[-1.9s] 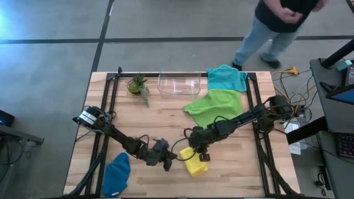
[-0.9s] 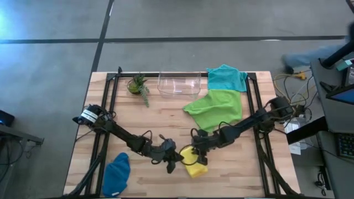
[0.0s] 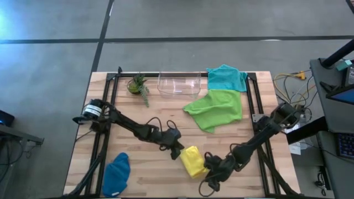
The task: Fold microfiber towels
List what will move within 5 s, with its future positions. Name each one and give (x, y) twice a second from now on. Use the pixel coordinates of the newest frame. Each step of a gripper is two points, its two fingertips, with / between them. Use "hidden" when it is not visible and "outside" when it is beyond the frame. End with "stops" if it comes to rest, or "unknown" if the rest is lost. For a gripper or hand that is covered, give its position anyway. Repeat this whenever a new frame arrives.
yellow microfiber towel: (194, 162) (192, 159) (193, 146) (194, 146) (194, 151) (192, 153) (191, 154) (191, 154) stops
robot's left gripper: (184, 148)/(184, 148) (179, 159)/(179, 159) (176, 166)/(176, 166) (183, 136)/(183, 136) (182, 147)/(182, 147) (179, 156)/(179, 156) (190, 147)/(190, 147) (198, 150)/(198, 150) (196, 146)/(196, 146) stops
robot's right gripper: (205, 181)/(206, 178) (203, 166)/(204, 164) (207, 147)/(208, 145) (205, 163)/(207, 161) (202, 154)/(204, 153) (210, 156)/(211, 154) (209, 160)/(210, 159) (206, 159)/(207, 159) (192, 166)/(196, 167) (187, 170)/(191, 171) (189, 166)/(193, 167)

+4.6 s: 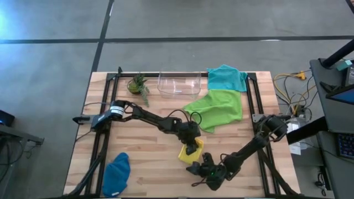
yellow microfiber towel: (191, 151) (191, 151) (191, 151) (191, 150) (191, 150) (192, 148) (194, 118) (188, 94) (169, 81) (168, 78) (167, 75)
robot's left gripper: (196, 147)/(196, 147) (196, 147)/(196, 147) (196, 148)/(196, 148) (196, 147)/(196, 147) (197, 137)/(197, 137) (196, 120)/(196, 120) (174, 109)/(174, 109) (158, 114)/(158, 114) stops
robot's right gripper: (186, 168)/(191, 169) (189, 164)/(194, 165) (190, 159)/(195, 160) (193, 158)/(194, 158) (193, 159)/(194, 159) (194, 154)/(194, 154) (194, 122)/(194, 122) (190, 95)/(190, 95) (171, 76)/(171, 76) (163, 70)/(163, 70) (167, 72)/(167, 72)

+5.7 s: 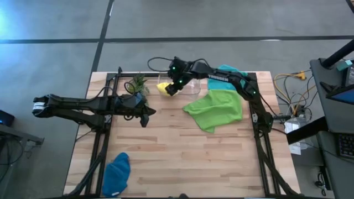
robot's right gripper: (168, 93)/(170, 92) (171, 90)/(172, 87) (168, 90)/(169, 83) (168, 90)/(169, 83) (170, 84)/(170, 84) (171, 87)/(171, 87) (168, 93)/(168, 92) (171, 83)/(171, 83) (172, 79)/(172, 79) stops

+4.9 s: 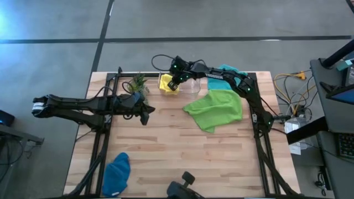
robot's right gripper: (173, 81)/(173, 81) (173, 79)/(173, 79) (172, 75)/(174, 74) (177, 79)/(178, 75) (184, 81)/(184, 81) (182, 88)/(182, 88) (178, 89)/(178, 89) (183, 85)/(183, 85) (178, 90)/(178, 90) (175, 76)/(175, 76) (177, 73)/(177, 73)

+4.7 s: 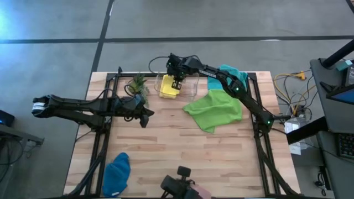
green microfiber towel: (215, 109) (215, 109) (215, 109) (215, 109) (215, 109) (215, 110) (213, 110) (211, 111) (211, 112) (209, 114) (208, 116)
robot's left gripper: (154, 113)/(154, 113) (154, 113)/(154, 113) (150, 112)/(150, 112) (155, 116)/(155, 116) (162, 119)/(162, 119) (162, 119)/(162, 119) (163, 119)/(163, 119) (183, 121)/(183, 125) (193, 118)/(193, 126) (181, 113)/(182, 121) (177, 119)/(177, 121)
robot's right gripper: (177, 79)/(177, 79) (177, 74)/(177, 74) (190, 84)/(190, 84) (206, 137)/(206, 137) (212, 137)/(213, 134) (211, 135)/(212, 132) (208, 130)/(208, 130) (209, 127)/(209, 127) (208, 126)/(208, 126) (209, 129)/(209, 129) (209, 130)/(209, 130)

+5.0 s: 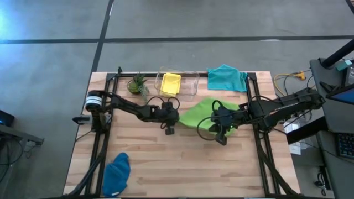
green microfiber towel: (208, 116) (202, 114) (198, 107) (197, 107) (195, 107) (192, 110) (194, 137) (194, 137) (193, 134) (193, 131) (192, 130)
robot's left gripper: (177, 119)/(177, 121) (171, 109)/(171, 109) (168, 88)/(168, 88) (165, 96)/(165, 96) (163, 74)/(163, 74) (166, 118)/(166, 118) (167, 162)/(167, 162) (167, 152)/(167, 152) (168, 134)/(168, 134) (170, 119)/(170, 119) (169, 114)/(171, 117)
robot's right gripper: (209, 130)/(209, 130) (218, 116)/(218, 116) (224, 89)/(224, 89) (227, 105)/(227, 105) (234, 78)/(234, 78) (223, 124)/(223, 124) (223, 166)/(223, 166) (222, 155)/(222, 155) (220, 134)/(220, 134) (217, 124)/(217, 124) (218, 118)/(220, 117)

